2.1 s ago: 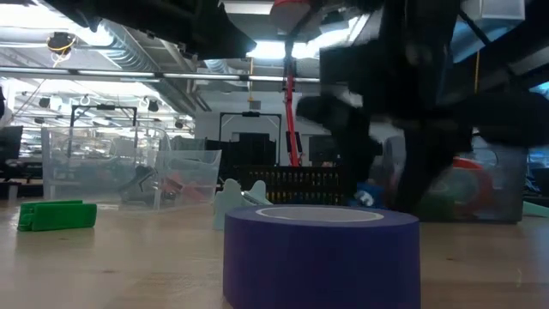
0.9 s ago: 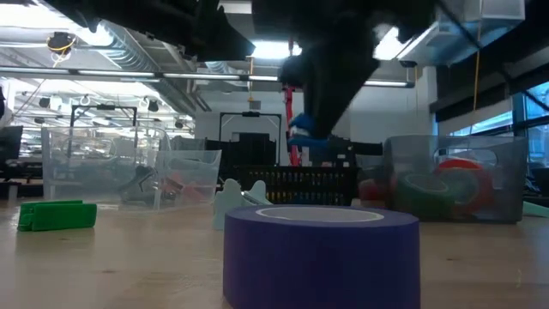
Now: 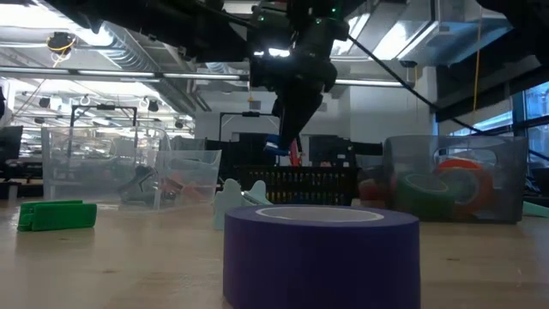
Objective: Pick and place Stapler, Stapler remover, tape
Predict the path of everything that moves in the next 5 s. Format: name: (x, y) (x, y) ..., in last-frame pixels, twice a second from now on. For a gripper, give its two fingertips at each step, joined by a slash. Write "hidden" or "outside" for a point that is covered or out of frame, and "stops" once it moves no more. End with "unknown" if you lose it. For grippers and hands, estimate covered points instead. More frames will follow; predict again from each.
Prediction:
blue stapler: (278, 146) (287, 169) (295, 190) (298, 198) stops
pale grey staple remover: (243, 206) (243, 206) (243, 206) (243, 206) (243, 206) (243, 206) (243, 206) (243, 206) (243, 206) (226, 207) (210, 142)
robot's left gripper: (244, 56)/(256, 52) (243, 59)/(254, 57) (239, 59)/(251, 57) (237, 65)/(248, 65) (243, 51)/(248, 44) (243, 100)/(216, 83) (254, 145)/(223, 141) (263, 168)/(236, 164) (265, 190)/(238, 188) (259, 200)/(246, 199) (239, 142)/(239, 142)
robot's right gripper: (283, 150)/(282, 151) (295, 174)/(294, 174) (286, 164)/(288, 167) (307, 83)/(306, 97) (373, 70)/(372, 87) (360, 65)/(361, 83) (373, 81)/(374, 93) (384, 74)/(385, 85) stops

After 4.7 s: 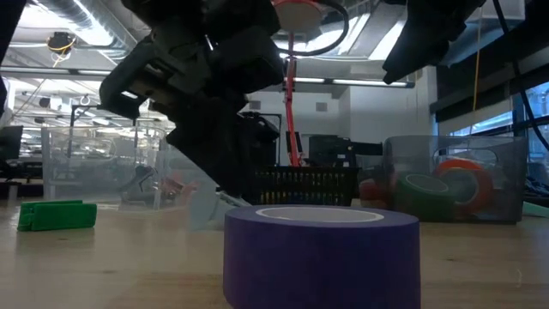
pale grey staple remover: (219, 207) (200, 101) (173, 121) (157, 147) (158, 184) (158, 189) (152, 188) (148, 187) (150, 187) stops
green stapler: (57, 215) (57, 215) (57, 215) (57, 215) (57, 215) (57, 215) (57, 215) (57, 215) (57, 215) (57, 215) (74, 184)
robot's left gripper: (244, 202)/(242, 202) (221, 96)/(221, 96) (180, 119)/(180, 119) (174, 121)/(170, 121) (134, 105)/(120, 97) (73, 164)/(68, 159) (62, 201)/(60, 193) (62, 158)/(55, 138) (27, 213)/(27, 216) (76, 209)/(84, 212) (59, 224)/(57, 225)
robot's right gripper: (384, 71)/(385, 83) (386, 74)/(387, 85) (389, 72)/(390, 84) (390, 71)/(391, 84) (398, 75)/(399, 88) (394, 71)/(396, 87) (396, 71)/(397, 87) (397, 72)/(398, 88) (402, 65)/(401, 83) stops

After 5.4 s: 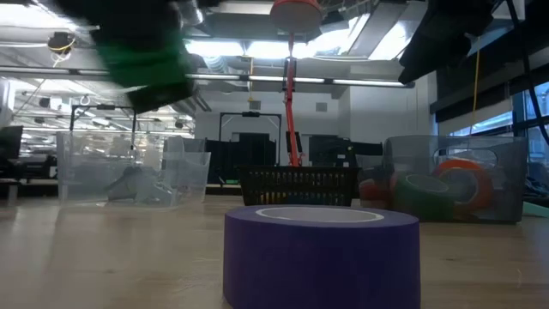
green stapler: (143, 62) (275, 111) (276, 155) (274, 191) (279, 197) stops
mint green staple remover: (534, 209) (534, 209) (534, 209) (534, 209) (534, 209) (534, 209) (534, 209) (534, 209) (534, 209) (531, 208) (512, 188)
robot's left gripper: (162, 91)/(155, 74) (280, 116)/(280, 115) (282, 166)/(282, 166) (276, 186)/(273, 188) (274, 101)/(272, 88) (233, 30)/(225, 4) (225, 13)/outside (224, 12)/outside (223, 13)/outside (221, 15)/outside (220, 22)/outside
robot's right gripper: (401, 66)/(400, 83) (402, 68)/(401, 84) (403, 71)/(401, 85) (403, 72)/(402, 85) (437, 109)/(446, 108) (497, 166)/(510, 165) (474, 159)/(492, 163) (489, 171)/(509, 176) (510, 197)/(528, 197) (509, 204)/(519, 204) (498, 186)/(498, 186)

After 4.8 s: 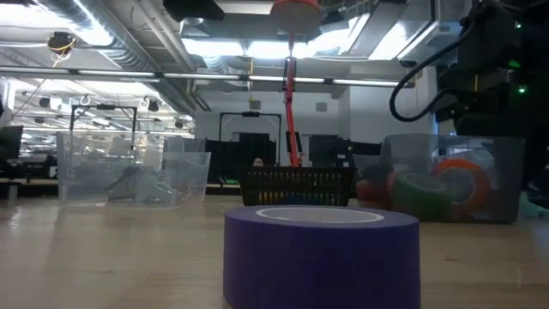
mint green staple remover: (529, 207) (484, 137) hidden hidden hidden hidden hidden hidden hidden hidden hidden
robot's left gripper: (222, 17)/outside (216, 35)/(210, 14) (235, 72)/(238, 77) (170, 103)/(178, 96) (225, 2)/outside outside outside outside outside outside outside
robot's right gripper: (507, 201)/(508, 201) (483, 135)/(483, 135) outside outside outside outside outside stops

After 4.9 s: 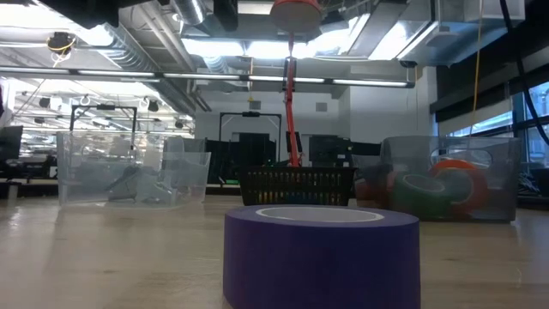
mint green staple remover: hidden hidden hidden hidden (128, 178) (108, 193) stops
purple tape roll: (322, 260) (322, 260) (322, 260) (322, 260) (322, 260) (322, 260) (322, 260) (322, 260) (322, 260) (305, 263) (279, 255)
robot's left gripper: outside outside outside (187, 116)/(187, 116) (127, 167)/(127, 167) (157, 133)/(153, 127) outside outside outside (167, 6)/outside (168, 3)/outside
robot's right gripper: outside outside outside outside/(352, 1) outside/(354, 8) outside/(355, 11) outside outside outside (356, 190)/(381, 253) (321, 286)/outside

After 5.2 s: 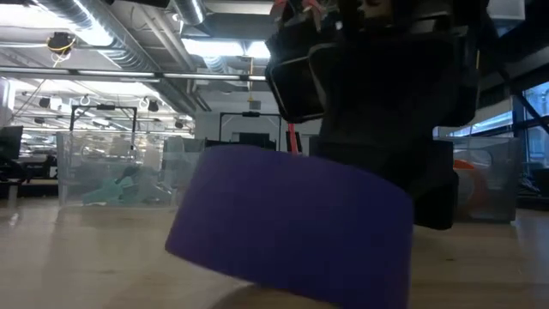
purple tape roll: (294, 227) (363, 76) (402, 126) (421, 165) (426, 181) stops
robot's right gripper: (315, 283)/(320, 290) (367, 88)/(369, 90) (407, 114)/(409, 114) (436, 176)/(438, 175) (415, 163)/(422, 162) (423, 96)/(430, 100) outside outside outside outside outside

